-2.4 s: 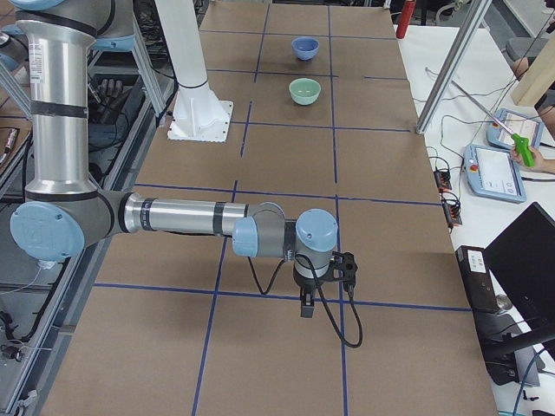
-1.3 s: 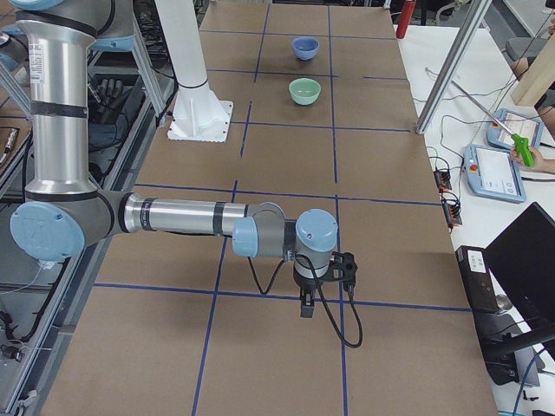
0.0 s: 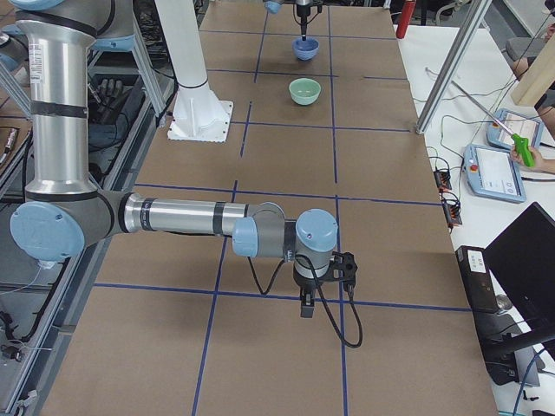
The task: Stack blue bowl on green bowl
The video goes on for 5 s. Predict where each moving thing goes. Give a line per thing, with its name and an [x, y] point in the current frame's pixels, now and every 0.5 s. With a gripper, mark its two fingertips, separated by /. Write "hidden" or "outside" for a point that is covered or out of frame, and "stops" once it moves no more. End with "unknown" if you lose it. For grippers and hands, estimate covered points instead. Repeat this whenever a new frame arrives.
blue bowl: [305, 48] [303, 42] [300, 36] [298, 29] [304, 19] [306, 26] [305, 53] [306, 73] [305, 78] [305, 82] [305, 87]
left gripper: [304, 41]/[304, 37] [302, 35]/[302, 32] [300, 29]/[300, 27] [299, 23]/[299, 21] [304, 13]/[304, 11] [305, 20]/[305, 18] [303, 46]/[303, 45] [304, 66]/[304, 64] [303, 71]/[303, 69] stops

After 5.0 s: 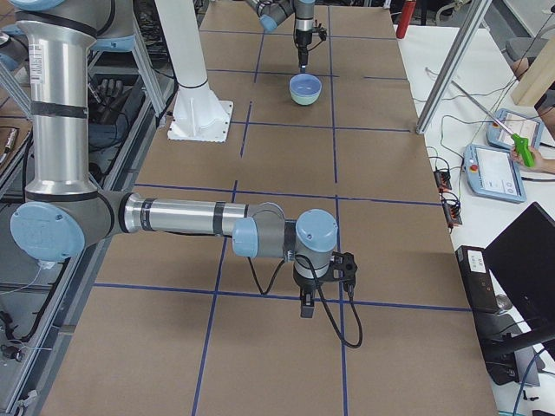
left gripper: [303, 73]/[303, 68] [315, 54]/[315, 49] [322, 28]/[322, 24] outside outside outside outside outside outside outside outside

